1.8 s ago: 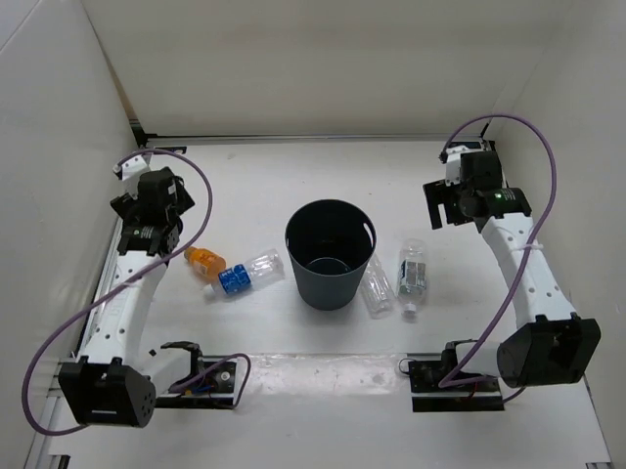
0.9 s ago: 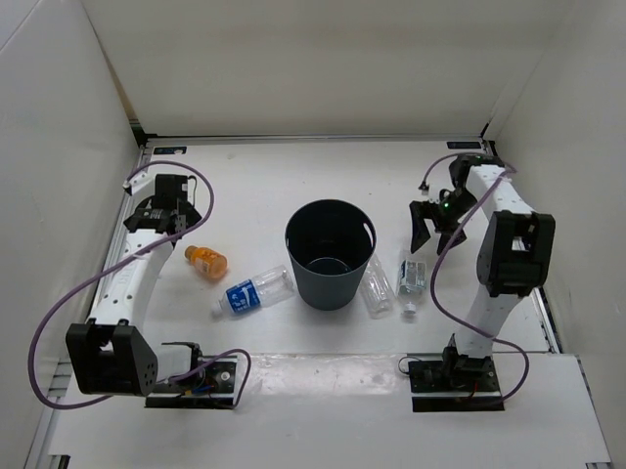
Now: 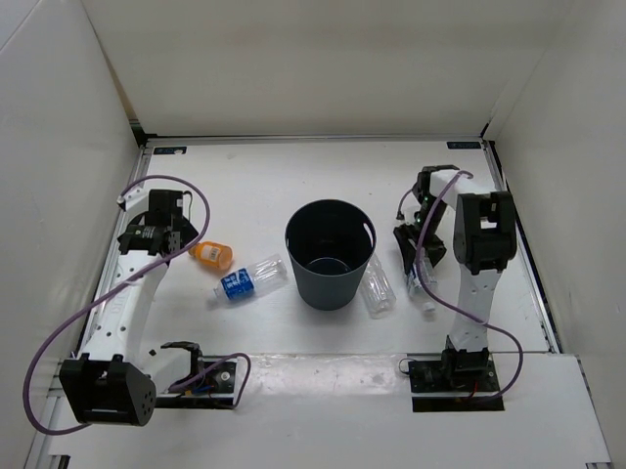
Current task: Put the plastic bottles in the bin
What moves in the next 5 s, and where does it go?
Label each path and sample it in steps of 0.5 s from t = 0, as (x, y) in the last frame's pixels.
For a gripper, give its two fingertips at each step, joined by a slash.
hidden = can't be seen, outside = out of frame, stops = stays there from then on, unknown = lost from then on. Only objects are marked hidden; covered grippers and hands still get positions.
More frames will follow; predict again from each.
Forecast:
orange juice bottle: (211, 254) (211, 255) (210, 257) (209, 257) (209, 257) (211, 257) (220, 212) (232, 142) (303, 200) (337, 250) (338, 264)
clear bottle with dark label: (420, 277) (451, 166) (403, 170) (352, 218) (326, 250) (322, 255) (322, 255) (322, 255) (322, 255) (320, 254) (315, 253)
robot's left gripper: (151, 259)/(180, 237) (154, 259)/(183, 237) (162, 250)/(190, 230) (169, 245)/(199, 228) (189, 251)/(218, 233) (205, 264)/(226, 241) (210, 261)/(227, 244) (211, 184)/(234, 169) (305, 201)/(331, 219) (299, 204)/(329, 230) (206, 203)/(248, 205)
robot's right gripper: (408, 274)/(427, 274) (440, 165)/(458, 165) (392, 187)/(395, 164) (350, 217)/(343, 189) (341, 190)/(349, 160) (372, 157)/(387, 129) (382, 162)/(398, 137) (408, 167)/(429, 153) (415, 203)/(434, 188) (396, 232)/(407, 214) (363, 250)/(376, 242)

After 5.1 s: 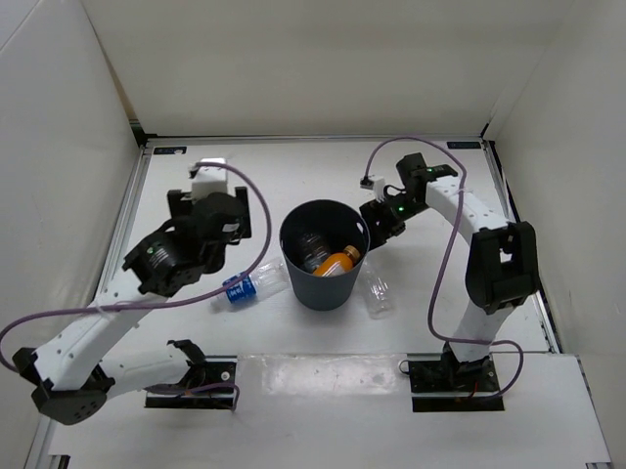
clear bottle with blue label: (250, 283) (251, 286) (251, 286) (251, 286) (251, 286) (251, 286) (251, 286) (251, 285) (244, 276) (214, 282) (221, 275)
clear unlabelled bottle: (373, 282) (382, 278) (398, 252) (397, 180) (360, 199) (342, 218) (319, 247) stops
robot's left gripper: (196, 213)/(238, 211) (179, 246)/(219, 236) (191, 247)/(230, 240) (204, 254)/(238, 240) (210, 268)/(238, 246) (221, 274)/(242, 247) (241, 284)/(252, 252) (255, 303)/(266, 273) (254, 298)/(261, 267) (232, 238)/(248, 207) (186, 293)/(212, 268)
robot's right gripper: (361, 251)/(374, 243) (362, 264)/(379, 259) (372, 254)/(387, 251) (413, 135)/(426, 130) (351, 199)/(348, 180) (334, 220)/(327, 191) (346, 174)/(351, 146) (368, 175)/(376, 148) (374, 179)/(383, 153) (365, 183)/(372, 157) (363, 184)/(370, 159)

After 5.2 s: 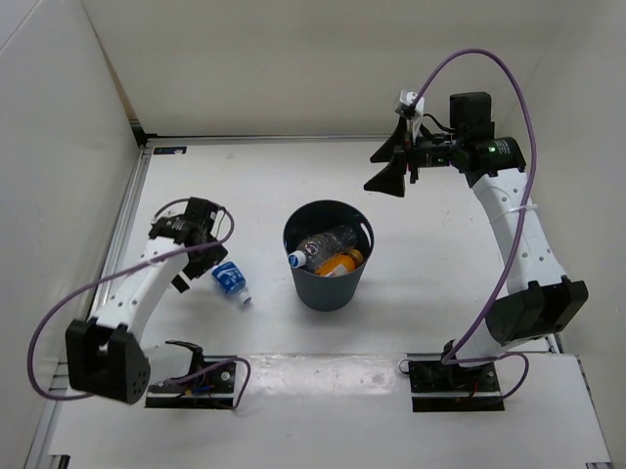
clear bottle with blue label: (224, 272) (225, 270) (217, 273) (221, 272) (225, 270) (226, 252) (239, 173) (285, 152) (326, 195) (322, 207) (320, 212)
robot's left gripper: (187, 286)/(214, 264) (203, 253)/(230, 237) (206, 254)/(234, 239) (203, 242)/(231, 225) (208, 268)/(235, 252) (216, 264)/(235, 253) (198, 129)/(220, 115) (303, 125)/(330, 131) (316, 176)/(349, 192) (302, 93)/(344, 110) (198, 130)/(240, 123)
robot's right gripper: (363, 185)/(370, 160) (366, 187)/(373, 162) (368, 188)/(376, 164) (367, 189)/(375, 165) (373, 187)/(381, 163) (373, 185)/(381, 163) (375, 184)/(384, 164) (378, 186)/(387, 166) (381, 190)/(391, 171) (378, 192)/(388, 173) (387, 174)/(411, 164)

